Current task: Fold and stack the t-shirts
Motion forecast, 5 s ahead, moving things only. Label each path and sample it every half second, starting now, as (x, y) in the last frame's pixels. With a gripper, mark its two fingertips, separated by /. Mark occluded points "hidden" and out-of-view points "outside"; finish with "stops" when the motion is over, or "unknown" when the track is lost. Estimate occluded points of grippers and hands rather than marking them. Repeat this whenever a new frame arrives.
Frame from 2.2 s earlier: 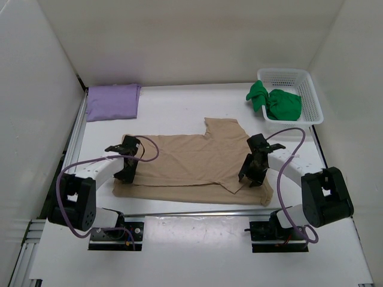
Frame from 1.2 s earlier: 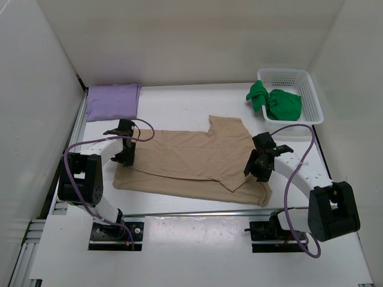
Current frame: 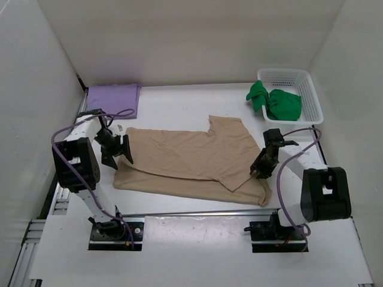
robot's left gripper: (119, 168)/(133, 163) (125, 166)/(132, 165) (128, 165)/(128, 165) (128, 166)/(128, 166) (128, 167)/(128, 167) (128, 168)/(128, 168) (128, 168)/(128, 168) (129, 166)/(129, 166) (121, 165)/(128, 162) (132, 136)/(150, 139) (211, 157)/(219, 168)
robot's right gripper: (252, 173)/(257, 177) (253, 174)/(254, 175) (254, 168)/(255, 169) (254, 166)/(259, 169) (255, 163)/(260, 166) (257, 161)/(259, 163) (258, 162)/(258, 162) (259, 149)/(259, 149) (256, 147)/(256, 148) (241, 143)/(252, 148) (254, 185)/(254, 185)

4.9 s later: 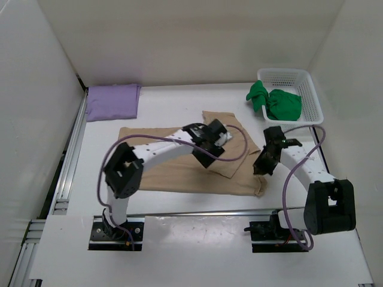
robot's left gripper: (197, 155)/(206, 164) (224, 163)/(232, 173) (225, 168)/(233, 180) (230, 172)/(230, 172) (218, 155)/(218, 155) (199, 144)/(212, 154) (113, 159)/(132, 162) (94, 191)/(114, 188) (98, 189)/(112, 188) (107, 188)/(107, 188) (102, 189)/(108, 188)
robot's right gripper: (255, 173)/(255, 173) (255, 185)/(255, 185) (255, 185)/(255, 185) (255, 185)/(255, 185) (255, 185)/(255, 185) (254, 183)/(256, 185) (261, 183)/(267, 187) (257, 190)/(262, 194) (259, 195)/(259, 195) (264, 187)/(264, 187) (258, 187)/(266, 192)

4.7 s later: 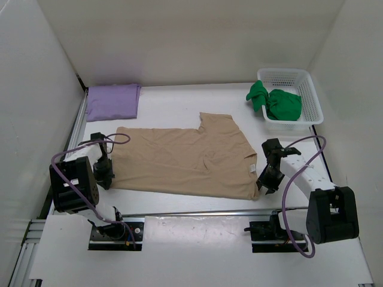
tan t-shirt: (189, 160) (189, 160) (189, 160) (189, 160) (190, 162) (190, 167) (190, 169) (190, 169) (190, 169) (190, 170) (189, 174)
robot's left gripper: (106, 188)/(107, 188) (101, 189)/(107, 188) (92, 191)/(111, 187) (102, 190)/(114, 184) (112, 192)/(112, 192) (100, 208)/(114, 201) (87, 150)/(104, 142) (111, 141)/(126, 137) (113, 141)/(123, 138) (124, 142)/(124, 142) (116, 146)/(116, 146)
robot's right gripper: (260, 189)/(266, 193) (252, 190)/(265, 199) (253, 198)/(255, 199) (253, 198)/(253, 198) (259, 199)/(259, 199) (257, 201)/(267, 208) (234, 125)/(248, 131) (227, 124)/(239, 129) (224, 120)/(231, 123) (227, 125)/(227, 125) (233, 134)/(233, 134)

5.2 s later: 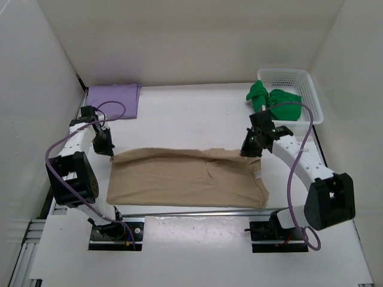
tan t-shirt: (189, 176) (189, 180) (190, 181) (190, 181) (190, 181) (190, 182) (188, 188) (186, 187) (185, 180) (183, 175) (183, 175)
robot's left gripper: (113, 155)/(113, 155) (112, 162)/(112, 162) (111, 174)/(111, 174) (105, 164)/(113, 163) (161, 151)/(169, 155) (167, 167)/(174, 172) (152, 174)/(163, 184) (119, 182)/(132, 186) (113, 174)/(127, 177) (167, 123)/(183, 131) (208, 148)/(218, 153)
robot's right gripper: (241, 154)/(241, 154) (245, 165)/(245, 165) (243, 177)/(243, 177) (243, 179)/(243, 179) (243, 178)/(243, 178) (243, 178)/(243, 178) (242, 176)/(242, 176) (244, 176)/(244, 176) (241, 174)/(241, 174) stops

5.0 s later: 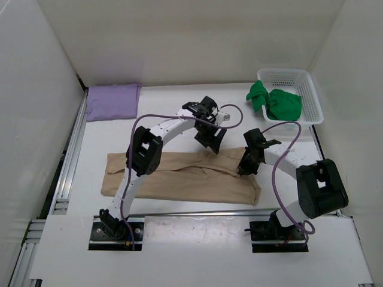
tan t-shirt: (183, 175) (183, 175) (183, 175) (183, 176) (184, 177) (186, 179) (186, 179) (186, 180) (186, 180) (185, 177) (183, 163)
robot's left gripper: (208, 148)/(218, 153) (212, 151)/(219, 154) (215, 154)/(217, 155) (217, 153)/(217, 153) (213, 167)/(213, 167) (210, 182)/(210, 182) (205, 191)/(208, 193) (201, 192)/(209, 196) (176, 165)/(186, 166) (106, 162)/(119, 161) (95, 167)/(109, 164)
robot's right gripper: (240, 173)/(240, 173) (240, 173)/(240, 173) (240, 173)/(240, 173) (241, 173)/(241, 173) (244, 172)/(244, 172) (244, 172)/(247, 174) (237, 172)/(237, 172) (230, 181)/(230, 181) (242, 186)/(242, 186) (242, 165)/(242, 165) (230, 135)/(230, 135)

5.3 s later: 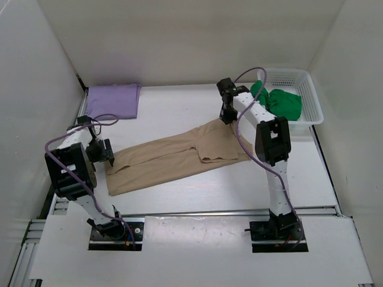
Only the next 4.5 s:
tan t-shirt: (182, 155) (178, 154) (170, 146) (165, 139) (165, 139) (165, 139) (170, 142) (180, 147) (190, 152) (190, 152)
robot's left gripper: (96, 170)/(112, 165) (92, 159)/(108, 154) (85, 167)/(102, 161) (82, 164)/(99, 157) (69, 170)/(90, 160) (59, 176)/(82, 164) (62, 182)/(85, 170) (91, 166)/(110, 157) (144, 140)/(161, 147) (158, 182)/(171, 191)
robot's right gripper: (228, 124)/(228, 124) (239, 157)/(239, 157) (218, 113)/(218, 113) (216, 104)/(227, 109) (179, 165)/(193, 171) (137, 185)/(147, 193) (141, 191)/(141, 191) (196, 203)/(196, 203) (206, 192)/(222, 195) (211, 201)/(225, 204)

